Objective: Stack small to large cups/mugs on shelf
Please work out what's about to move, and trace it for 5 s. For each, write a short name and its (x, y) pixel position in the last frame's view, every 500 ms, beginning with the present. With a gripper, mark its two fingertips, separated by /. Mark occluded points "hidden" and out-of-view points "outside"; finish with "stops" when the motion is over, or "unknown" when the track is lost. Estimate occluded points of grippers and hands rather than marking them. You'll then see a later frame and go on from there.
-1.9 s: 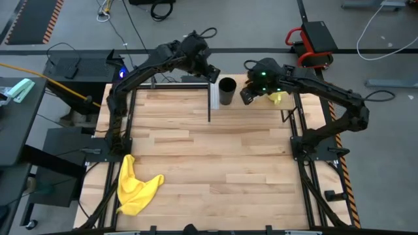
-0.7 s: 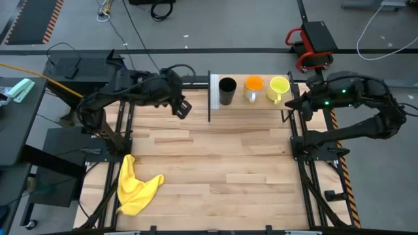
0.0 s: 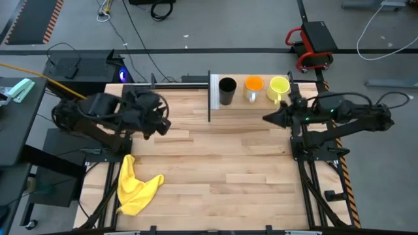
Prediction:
robot's left gripper: (163, 103)/(167, 106) (167, 122)/(169, 125) (167, 121)/(168, 122) (168, 112)/(169, 113) (171, 115)/(171, 115) (172, 113)/(172, 113) (164, 108)/(165, 109) (157, 109)/(157, 110) (154, 111)/(154, 111) (162, 117)/(162, 117) (163, 119)/(163, 119)
robot's right gripper: (264, 117)/(264, 117) (256, 128)/(256, 127) (261, 135)/(261, 134) (286, 127)/(285, 126) (284, 130)/(283, 129) (281, 121)/(280, 120) (274, 116)/(274, 115) (276, 112)/(275, 111) (274, 112)/(273, 112) (270, 114)/(269, 114) (260, 121)/(260, 120)

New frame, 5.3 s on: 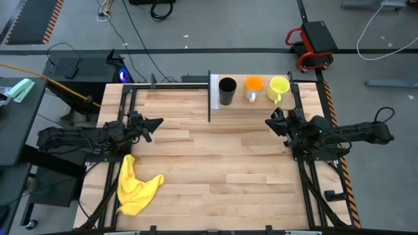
robot's left gripper: (163, 119)/(164, 120) (163, 119)/(164, 120) (163, 119)/(164, 120) (163, 119)/(164, 120) (164, 123)/(164, 123) (164, 122)/(164, 123) (164, 122)/(164, 123) (164, 124)/(164, 124) (165, 127)/(165, 128) stops
robot's right gripper: (265, 120)/(264, 119) (265, 119)/(265, 119) (288, 109)/(288, 108) (271, 116)/(270, 115) (258, 128)/(258, 128) stops

